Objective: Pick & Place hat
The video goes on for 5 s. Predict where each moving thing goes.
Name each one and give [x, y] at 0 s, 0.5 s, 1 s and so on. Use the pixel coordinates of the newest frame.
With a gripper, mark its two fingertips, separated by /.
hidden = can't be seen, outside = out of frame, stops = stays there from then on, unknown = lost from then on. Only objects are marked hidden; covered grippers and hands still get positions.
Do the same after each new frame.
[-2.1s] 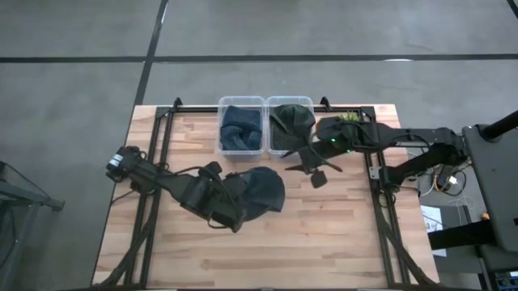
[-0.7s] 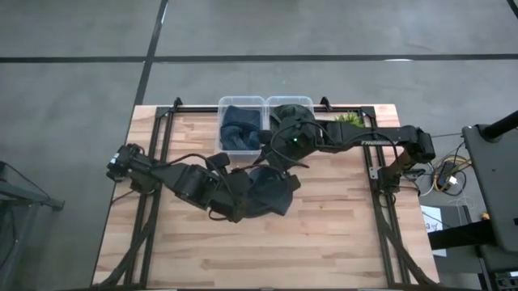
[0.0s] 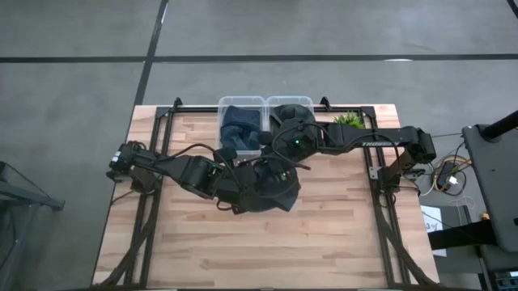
navy blue baseball cap: [270, 186] [269, 184] [265, 178] [257, 155] [250, 127] [246, 107] [247, 98] [247, 100] [245, 99] [244, 98] [243, 103]
robot's left gripper: [249, 175]/[249, 175] [249, 175]/[249, 175] [247, 171]/[248, 174] [225, 139]/[227, 142] [215, 150]/[218, 152] [215, 149]/[218, 150] [211, 139]/[214, 139] [206, 134]/[209, 134] [204, 137]/[214, 138] [208, 140]/[217, 137] [202, 130]/[208, 126]
robot's right gripper: [257, 182]/[251, 171] [254, 173]/[253, 172] [254, 169]/[254, 169] [254, 148]/[254, 148] [255, 106]/[255, 106] [259, 83]/[259, 83] [258, 79]/[259, 78] [258, 81]/[258, 81] [257, 82]/[257, 82] [260, 76]/[260, 76] [258, 84]/[258, 84]

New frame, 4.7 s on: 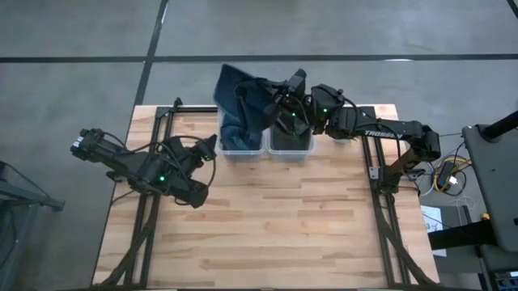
navy blue baseball cap: [244, 98] [243, 106] [240, 110] [238, 115] [235, 121] [235, 122] [235, 119] [236, 115] [237, 112] [240, 108] [243, 117]
robot's left gripper: [207, 138]/[215, 134] [204, 128]/[209, 122] [210, 126]/[215, 120] [210, 123]/[216, 117] [210, 123]/[217, 117] [212, 121]/[215, 118] [212, 119]/[213, 118] [210, 118]/[210, 118] [216, 104]/[216, 104] [224, 90]/[224, 90] [233, 96]/[233, 96]
robot's right gripper: [259, 79]/[259, 79] [255, 87]/[255, 87] [254, 89]/[254, 89] [252, 94]/[252, 94] [248, 100]/[248, 100] [247, 105]/[247, 105] [247, 106]/[247, 105] [252, 114]/[255, 105] [277, 124]/[279, 114] [303, 135]/[303, 125] [311, 138]/[311, 129]

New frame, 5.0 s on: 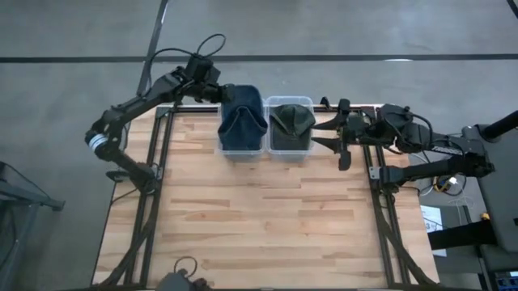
robot's left gripper: [233, 96]/[233, 96] [234, 101]/[234, 101] [233, 104]/[234, 103] [233, 103]/[234, 102] [234, 101]/[235, 101] [234, 98]/[235, 98] [232, 98]/[235, 98] [232, 91]/[237, 91] [243, 103]/[248, 105] [232, 123]/[238, 126] [239, 96]/[245, 100]
robot's right gripper: [311, 138]/[311, 129] [328, 136]/[328, 127] [320, 139]/[320, 130] stops

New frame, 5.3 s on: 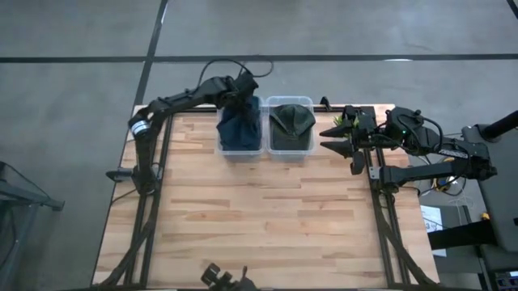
robot's left gripper: [240, 104]/[245, 108] [240, 113]/[245, 118] [233, 92]/[239, 96] [226, 119]/[226, 126] [210, 145]/[208, 152] [206, 161]/[202, 169] [202, 163]/[199, 171] [206, 166]/[203, 173] stops
robot's right gripper: [321, 143]/[320, 135] [321, 143]/[320, 136] [327, 143]/[326, 135] [353, 148]/[351, 140] [347, 168]/[343, 161] [352, 175]/[348, 169] [344, 178]/[341, 171] [333, 185]/[330, 179] stops

